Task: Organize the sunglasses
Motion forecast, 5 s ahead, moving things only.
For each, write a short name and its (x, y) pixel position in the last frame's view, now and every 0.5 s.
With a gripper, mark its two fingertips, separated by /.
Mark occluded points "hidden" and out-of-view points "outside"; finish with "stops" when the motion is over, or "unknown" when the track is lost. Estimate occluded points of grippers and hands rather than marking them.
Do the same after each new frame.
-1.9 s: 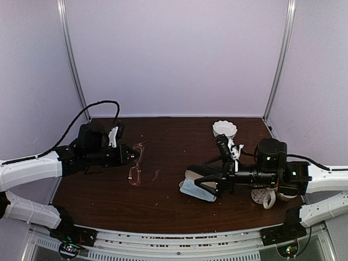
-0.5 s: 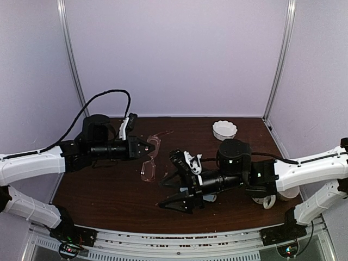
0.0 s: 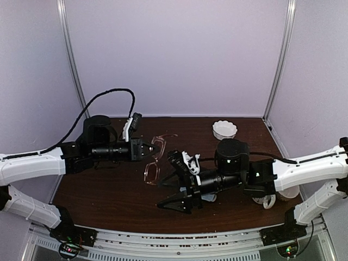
pink translucent glasses: (157, 159) (159, 160) (160, 161) (158, 159) (157, 159) (159, 164) (163, 168) stops
robot's left gripper: (158, 150)/(159, 150) (163, 151)/(163, 151) (165, 150)/(165, 151) (163, 149)/(163, 150) (159, 148)/(160, 148) (162, 154)/(162, 154) (168, 158)/(169, 159) (170, 158)/(170, 158) stops
robot's right gripper: (157, 204)/(157, 184) (154, 197)/(155, 177) (155, 196)/(155, 176) (156, 195)/(158, 175) (183, 199)/(186, 181) (207, 148)/(219, 136) (195, 137)/(200, 127) (181, 154)/(182, 141) (174, 156)/(175, 144) (167, 165)/(168, 154) (165, 171)/(166, 158)

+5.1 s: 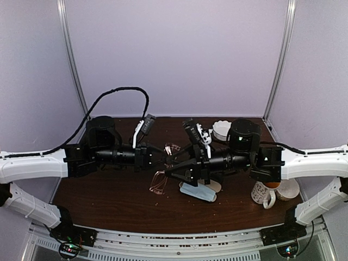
pink translucent glasses: (165, 169) (173, 167) (188, 172) (193, 179) (195, 182) (196, 185) (196, 187) stops
robot's left gripper: (172, 158)/(172, 158) (181, 156)/(181, 156) (198, 164)/(198, 164) (203, 172)/(203, 172) (207, 175)/(207, 175) (209, 179)/(209, 180) (208, 180)/(208, 181) (208, 181)/(208, 181) (208, 181)/(208, 182) (208, 182)/(208, 182) (184, 160)/(189, 170)
robot's right gripper: (166, 171)/(167, 159) (206, 171)/(210, 157) (216, 177)/(220, 166) (220, 182)/(222, 172) (218, 181)/(218, 173) (217, 179)/(217, 174) (217, 182)/(216, 175) (218, 184)/(218, 179) (215, 183)/(215, 179) (213, 182)/(213, 182) (216, 184)/(216, 183)

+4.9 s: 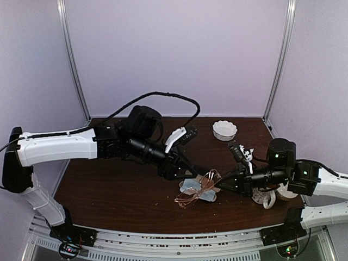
pink translucent glasses: (198, 189) (202, 182) (205, 179) (203, 181) (199, 185) (198, 188) (199, 191) stops
robot's left gripper: (193, 167)/(196, 176) (150, 156)/(163, 167) (139, 159)/(153, 169) (138, 158)/(152, 167) (138, 158)/(151, 167) (139, 159)/(152, 168) (153, 170)/(165, 176) (163, 188)/(171, 191) (178, 200)/(182, 201) (188, 200)/(192, 201) (190, 199)/(193, 200)
robot's right gripper: (215, 184)/(215, 183) (222, 170)/(223, 170) (216, 182)/(216, 183) (211, 182)/(212, 183) (209, 188)/(209, 188) (202, 187)/(209, 194) (198, 190)/(208, 198) (211, 155)/(222, 156) (207, 174)/(216, 172) (208, 181)/(212, 180) (209, 187)/(211, 186)

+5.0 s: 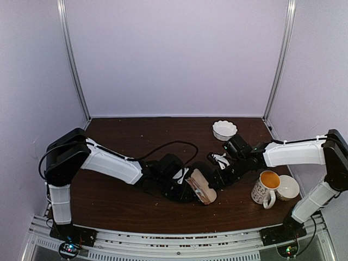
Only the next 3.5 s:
black glasses case with beige lining and blue cloth: (201, 188) (200, 190) (202, 190) (202, 190) (199, 191) (185, 198) (173, 206) (173, 206)
robot's left gripper: (190, 199)/(193, 199) (191, 200)/(195, 200) (194, 195)/(198, 196) (181, 176)/(187, 177) (159, 179)/(166, 181) (153, 182)/(160, 183) (138, 182)/(144, 184) (120, 168)/(137, 172)
robot's right gripper: (209, 187)/(211, 186) (203, 191)/(206, 190) (197, 190)/(206, 185) (210, 187)/(223, 181) (202, 195)/(210, 191) (180, 204)/(189, 197) (169, 213)/(178, 205) (191, 162)/(213, 152)

